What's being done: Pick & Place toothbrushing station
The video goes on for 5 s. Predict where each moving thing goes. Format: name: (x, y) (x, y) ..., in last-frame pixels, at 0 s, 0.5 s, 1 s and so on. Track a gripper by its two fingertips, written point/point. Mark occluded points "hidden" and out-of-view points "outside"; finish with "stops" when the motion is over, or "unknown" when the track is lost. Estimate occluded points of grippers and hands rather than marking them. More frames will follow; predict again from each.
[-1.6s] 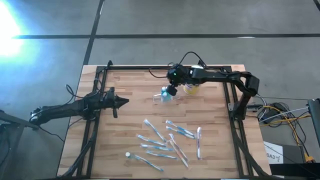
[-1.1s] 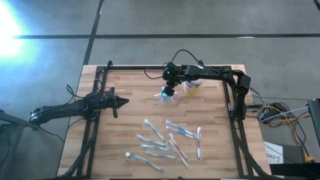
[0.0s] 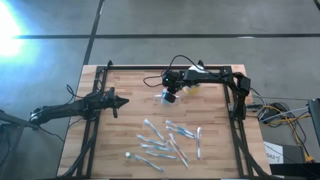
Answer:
small teal mouthwash bottle: (167, 96) (167, 97) (167, 98) (167, 99) (165, 101) stops
robot's left gripper: (129, 101)/(129, 102) (129, 101)/(129, 102) (129, 101)/(129, 102) (129, 101)/(129, 102) (129, 101)/(129, 102) (129, 101)/(129, 102) (129, 101)/(129, 102) (131, 99)/(131, 100) (139, 90)/(140, 91) (149, 86)/(149, 87) (155, 84)/(155, 84)
robot's right gripper: (168, 91)/(168, 91) (168, 94)/(168, 93) (170, 91)/(170, 91) (170, 92)/(170, 92) (169, 95)/(169, 95) (167, 100)/(167, 100) (167, 98)/(167, 97) (168, 95)/(168, 95) (166, 109)/(166, 109) (170, 116)/(170, 116) (173, 110)/(173, 110)

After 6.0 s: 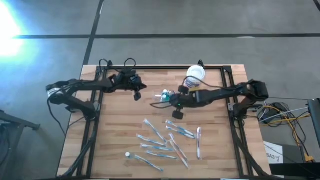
robot's left gripper: (147, 85)/(147, 86) (150, 85)/(150, 85) (150, 87)/(150, 87) (151, 88)/(151, 88) (151, 88)/(151, 89) (152, 92)/(152, 92) (152, 89)/(152, 90) (152, 89)/(152, 89) (152, 90)/(152, 90) (152, 93)/(152, 94) (153, 94)/(153, 95)
robot's right gripper: (172, 102)/(172, 102) (171, 90)/(171, 89) (170, 91)/(170, 91) (169, 92)/(169, 92) (168, 97)/(168, 97) (165, 101)/(165, 101) (165, 97)/(165, 97) (163, 120)/(163, 120) (168, 113)/(168, 113) (173, 109)/(173, 109) (176, 103)/(176, 103)

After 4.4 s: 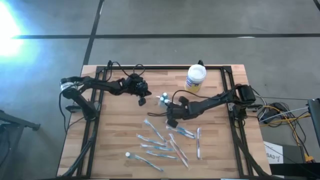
robot's left gripper: (152, 92)/(152, 93) (153, 94)/(153, 95) (153, 94)/(153, 95) (151, 90)/(151, 90) (152, 105)/(152, 105) (156, 101)/(156, 101) (156, 97)/(156, 97) (144, 104)/(144, 105) (123, 106)/(123, 106) (124, 111)/(124, 111) (123, 111)/(123, 111)
robot's right gripper: (172, 110)/(172, 110) (176, 104)/(176, 104) (174, 103)/(174, 102) (178, 106)/(178, 106) (183, 106)/(183, 105) (183, 108)/(183, 108) (181, 108)/(181, 108) (175, 113)/(175, 113) (187, 106)/(187, 106) (201, 100)/(201, 100) (207, 100)/(207, 100)

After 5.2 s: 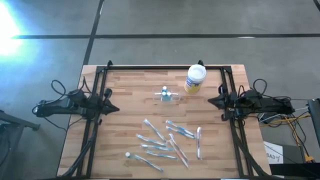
robot's left gripper: (121, 110)/(120, 110) (121, 117)/(120, 118) (126, 125)/(125, 126) (132, 139)/(131, 140) (136, 147)/(130, 150) (133, 150)/(126, 154) (131, 153)/(124, 157) (132, 154)/(124, 157) (133, 155)/(125, 157) (134, 155)/(127, 157) (131, 157)/(128, 158)

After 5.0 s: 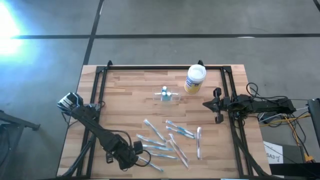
small teal mouthwash bottle: hidden (128, 139) (128, 138) (127, 136) (127, 137) hidden hidden hidden hidden hidden (142, 118)
robot's left gripper: (131, 157)/(128, 158) (131, 155)/(130, 156) (138, 131)/(138, 132) (139, 139)/(139, 145) (133, 128)/(134, 129) (136, 137)/(141, 140) (123, 134)/(134, 138) (124, 134)/(133, 137) (125, 134)/(129, 136) (132, 128)/(134, 130) (142, 118)/(143, 120)

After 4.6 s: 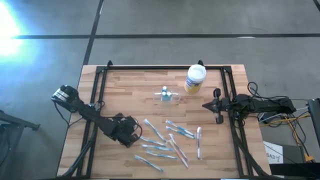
small teal mouthwash bottle: hidden (142, 118) (144, 114) (144, 110) (144, 109) (145, 108) (147, 108) (150, 109) (154, 110) (169, 97) (174, 85)
robot's left gripper: (134, 125)/(136, 128) (144, 115)/(144, 118) (146, 108)/(147, 110) (146, 105)/(147, 107) (146, 103)/(147, 105) (147, 102)/(148, 104) (147, 102)/(148, 104) (147, 102)/(149, 106) (145, 108)/(147, 115) (134, 116)/(134, 117) (136, 134)/(136, 134)
robot's right gripper: (202, 106)/(202, 106) (194, 105)/(194, 103) (174, 111)/(173, 101) (158, 113)/(157, 103) (153, 114)/(151, 104) (151, 113)/(150, 105) (151, 110)/(150, 107) (152, 111)/(151, 107) (159, 111)/(158, 108) (175, 100)/(175, 97) (177, 86)/(177, 83)

